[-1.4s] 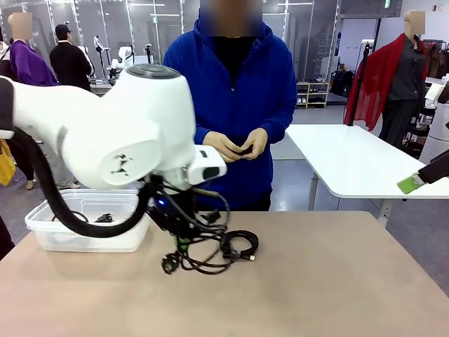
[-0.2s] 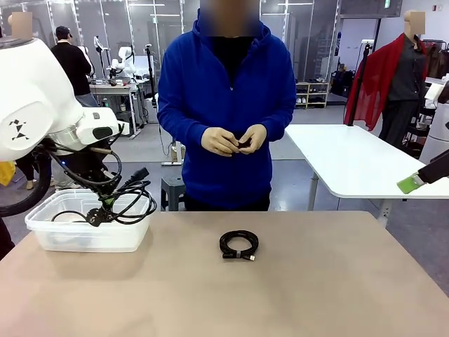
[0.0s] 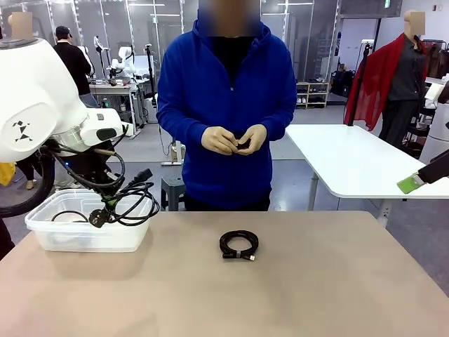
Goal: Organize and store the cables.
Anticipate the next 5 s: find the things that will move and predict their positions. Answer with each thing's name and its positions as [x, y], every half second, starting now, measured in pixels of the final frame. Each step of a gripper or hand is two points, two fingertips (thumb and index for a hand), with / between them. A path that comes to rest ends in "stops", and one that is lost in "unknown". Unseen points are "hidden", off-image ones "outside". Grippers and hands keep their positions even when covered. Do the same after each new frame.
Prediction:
black power cord: [127, 204] [115, 191] [104, 178] [96, 180] [91, 192] [88, 205] [87, 211] stops
coiled black USB cable: [238, 141] [237, 143] [237, 146] [236, 147] [236, 147] [237, 146] [238, 146] [241, 138] [243, 124] [255, 141] [279, 181]
hand on the left: [234, 140]/[238, 145] [234, 143]/[237, 149] [234, 146]/[235, 152] [234, 147]/[236, 153] [235, 147]/[238, 152] [235, 147]/[238, 152] [235, 146]/[238, 152] [237, 133]/[240, 138] [241, 112]/[245, 113] [239, 131]/[242, 136] [236, 180]/[239, 187]
hand on the right: [239, 142]/[239, 151] [239, 146]/[238, 154] [239, 151]/[237, 156] [239, 152]/[237, 157] [240, 152]/[237, 157] [240, 152]/[237, 156] [240, 150]/[237, 155] [242, 135]/[239, 141] [244, 112]/[243, 117] [264, 136]/[255, 142] [297, 178]/[286, 182]
robot's left gripper: [112, 200]/[110, 199] [101, 187]/[98, 186] [89, 173]/[87, 172] [81, 177]/[79, 176] [78, 187]/[76, 186] [75, 201]/[73, 201] [73, 211]/[66, 210] [77, 206]/[60, 203] [79, 200]/[53, 196] stops

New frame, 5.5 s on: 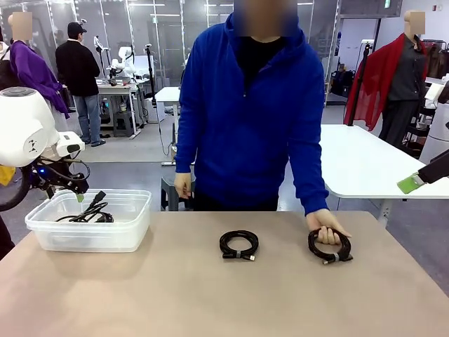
coiled black USB cable: [330, 246] [333, 254] stops
hand on the left: [189, 192]/[187, 198] [194, 191]/[192, 197] [197, 205]/[194, 212] [196, 210]/[193, 218] [189, 210]/[186, 217] [193, 208]/[189, 214] [205, 206]/[202, 211] [202, 206]/[199, 212] [189, 206]/[185, 212] [180, 206]/[176, 212] [181, 206]/[177, 212]
hand on the right: [351, 236]/[339, 244] [338, 233]/[329, 238] [299, 204]/[293, 207] [277, 189]/[274, 193] [275, 190]/[274, 195] [275, 200]/[275, 205] [276, 207]/[278, 211] [277, 206]/[279, 211] [264, 207]/[266, 212] [255, 207]/[259, 212] [255, 207]/[258, 212]
robot's left gripper: [80, 198]/[53, 194] [75, 184]/[50, 176] [60, 195]/[39, 183] [59, 198]/[40, 184] [36, 197]/[23, 179] [20, 187]/[10, 171] [21, 187]/[11, 170] [21, 187]/[10, 170] [21, 188]/[11, 170] [58, 198]/[59, 169] [104, 189]/[110, 161]

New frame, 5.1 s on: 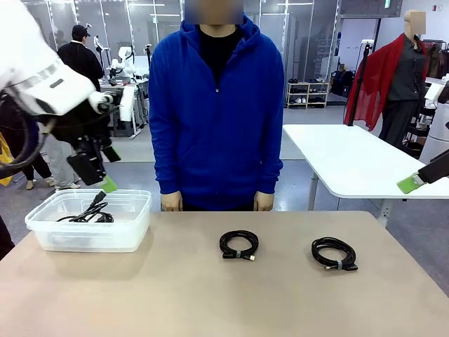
robot's left gripper: [112, 188]/[119, 160] [144, 200]/[150, 174] [170, 220]/[173, 194] [185, 243]/[188, 216] [187, 252]/[191, 225] [203, 259]/[207, 232] [206, 260]/[210, 234] [206, 261]/[210, 234] [218, 265]/[220, 240] [227, 260]/[228, 236] [233, 257]/[233, 235]

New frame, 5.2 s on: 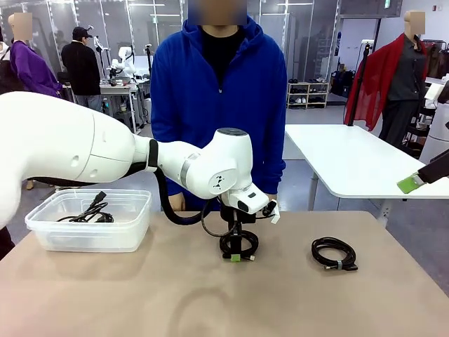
coiled black USB cable: [239, 245] [239, 245] [239, 245] [239, 245] [239, 245] [239, 241] [242, 230] [243, 216] [241, 208] [225, 195] [198, 185]
robot's left gripper: [235, 257]/[235, 236] [237, 258]/[236, 238] [236, 255]/[235, 235] [238, 258]/[238, 239] [239, 255]/[239, 251] [239, 255]/[238, 251] [242, 245]/[241, 242] [242, 227]/[242, 223] [239, 219]/[239, 216] [223, 206]/[224, 203] [196, 197]/[197, 194]

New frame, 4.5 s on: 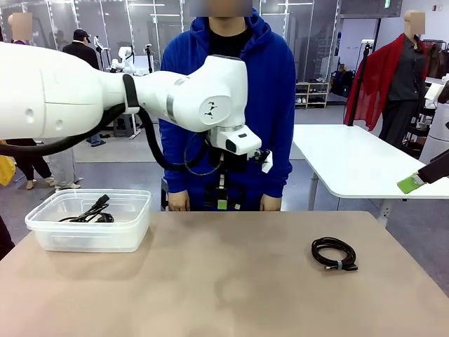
coiled black USB cable: [225, 195] [198, 185] [176, 182] [154, 182] [132, 181] [122, 188] [114, 197] [113, 199] [115, 198] [116, 201] [116, 208]
robot's left gripper: [223, 206]/[224, 203] [196, 197]/[197, 194] [171, 196]/[171, 192] [147, 196]/[148, 192] [130, 195]/[130, 192] [119, 199]/[119, 196] [114, 209]/[114, 206] [120, 207]/[119, 205] [125, 207]/[123, 205] [125, 208]/[123, 206] [124, 218]/[122, 217]

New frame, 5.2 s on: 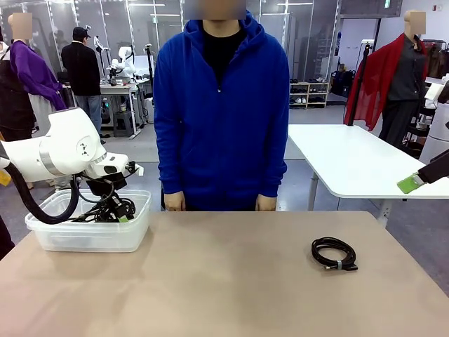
robot's left gripper: [125, 222]/[122, 219] [127, 225]/[117, 215] [128, 222]/[118, 211] [127, 223]/[117, 211] [127, 223]/[117, 211] [127, 222]/[117, 211] [118, 216]/[109, 203] [92, 203]/[84, 187] [51, 186]/[49, 167] [8, 202]/[11, 178] outside

